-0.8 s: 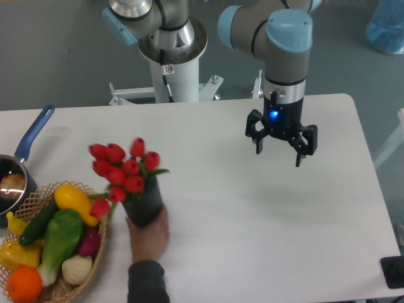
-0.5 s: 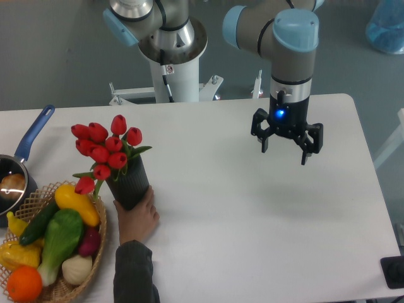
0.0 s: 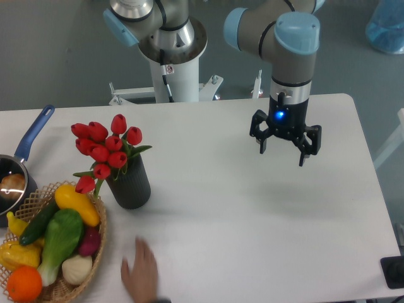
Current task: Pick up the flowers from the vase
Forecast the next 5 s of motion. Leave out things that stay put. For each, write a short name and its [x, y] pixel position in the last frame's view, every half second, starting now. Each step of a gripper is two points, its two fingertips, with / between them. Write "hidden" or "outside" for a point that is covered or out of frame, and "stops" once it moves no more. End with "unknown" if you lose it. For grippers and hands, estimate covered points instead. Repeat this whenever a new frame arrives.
red tulip bouquet: [109, 153] [109, 153] [109, 153] [109, 153] [109, 153] [109, 153] [104, 152] [102, 148] [107, 139] [125, 131] [152, 125]
gripper: [300, 162]/[264, 151] [287, 168]/[251, 155] [246, 176]/[212, 158] [195, 177]/[166, 153] [164, 153]/[136, 127] [136, 161]/[113, 132] [115, 160]/[106, 147] [112, 151]/[112, 151] [113, 142]/[113, 142] [122, 132]/[122, 131] [137, 116]/[136, 115]

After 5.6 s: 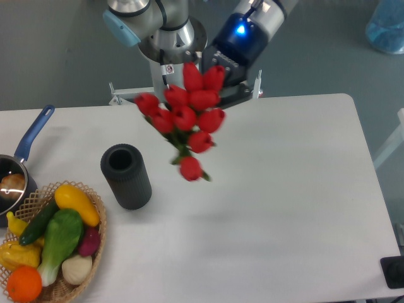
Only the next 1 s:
red tulip bouquet: [186, 117] [233, 133] [273, 151]
gripper: [189, 116]/[187, 114] [239, 132]/[235, 130] [281, 145]/[280, 145]

